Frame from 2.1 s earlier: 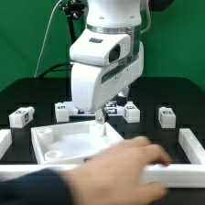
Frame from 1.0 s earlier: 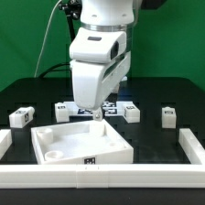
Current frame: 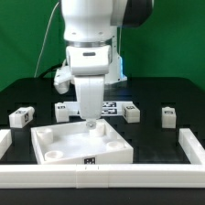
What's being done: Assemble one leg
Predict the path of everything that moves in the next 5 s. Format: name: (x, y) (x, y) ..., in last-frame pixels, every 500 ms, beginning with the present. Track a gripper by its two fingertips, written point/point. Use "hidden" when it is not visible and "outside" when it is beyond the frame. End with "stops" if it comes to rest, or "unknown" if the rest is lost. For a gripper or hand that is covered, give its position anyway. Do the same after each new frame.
white square tabletop: (81, 144) (81, 144) (81, 144) (81, 144) (79, 143) (79, 143) (107, 145) (127, 148) (141, 147) (141, 147) (143, 148)
gripper: (91, 126)/(90, 112) (82, 128)/(80, 114) (75, 137)/(69, 125) (72, 137)/(67, 127) (70, 133)/(69, 131) (70, 132)/(69, 131) (97, 133)/(96, 132) (122, 136)/(121, 135) (137, 136)/(137, 134) (138, 136)/(138, 135) (141, 137)/(141, 134)

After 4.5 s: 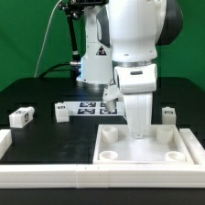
gripper: (138, 136)/(138, 135) (141, 137)/(141, 134) (142, 142)/(140, 130) (141, 141)/(140, 128) (141, 117)/(143, 106) (138, 117)/(148, 106) (143, 113)/(167, 107) (150, 111)/(179, 107) (150, 112)/(178, 109) (157, 114)/(185, 111) (150, 116)/(177, 116)

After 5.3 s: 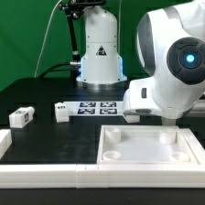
white table leg with markers: (168, 118) (166, 117) (165, 114) (162, 100) (163, 100) (161, 100) (160, 100) (163, 100) (169, 102) (172, 102) (177, 109)
gripper: (151, 116)/(178, 117) (160, 116)/(172, 116) (159, 116)/(171, 116) (156, 95)/(169, 93) (157, 100)/(170, 99) (155, 99)/(168, 97) (154, 96)/(167, 94) (156, 93)/(170, 91) (159, 99)/(175, 97) (160, 99)/(176, 96) (166, 106)/(183, 102)

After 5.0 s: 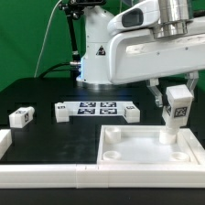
white table leg with markers: (177, 109) (170, 112) (175, 120) (180, 128) (179, 132) (179, 135) stops
gripper: (166, 106)/(183, 102) (160, 108)/(177, 106) (166, 117)/(183, 115) (170, 124)/(186, 121) (170, 127)/(186, 125) (169, 130)/(185, 128) (163, 131)/(191, 127) (159, 132)/(195, 127) (160, 127)/(197, 121) (160, 126)/(197, 118) (167, 124)/outside

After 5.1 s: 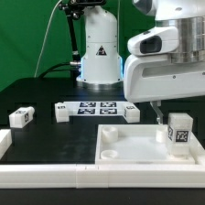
white square tabletop: (142, 147) (142, 147) (146, 147) stops
white table leg with markers: (179, 136) (179, 136) (185, 136) (184, 136) stops
gripper: (167, 124)/outside (167, 124)/outside (176, 122)/(195, 120) (176, 122)/(194, 121) (177, 121)/(196, 122) (183, 121)/(198, 123) (176, 120)/outside (168, 122)/outside (166, 126)/(199, 120) (170, 126)/(195, 120) (174, 125)/(189, 122)

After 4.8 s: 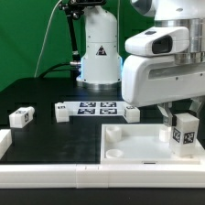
white table leg with markers: (184, 136) (182, 136) (180, 135) (181, 135) (181, 135) (181, 135) (182, 135) (181, 135) (180, 135) stops
gripper: (174, 125)/(188, 122) (173, 123)/(190, 121) (174, 122)/(191, 123) (177, 122)/(192, 124) (165, 123)/(203, 123) (167, 127)/(201, 122) (173, 127)/(192, 122) (175, 126)/(189, 123) (172, 125)/(189, 124) (173, 124)/(189, 126) (177, 123)/(188, 127)

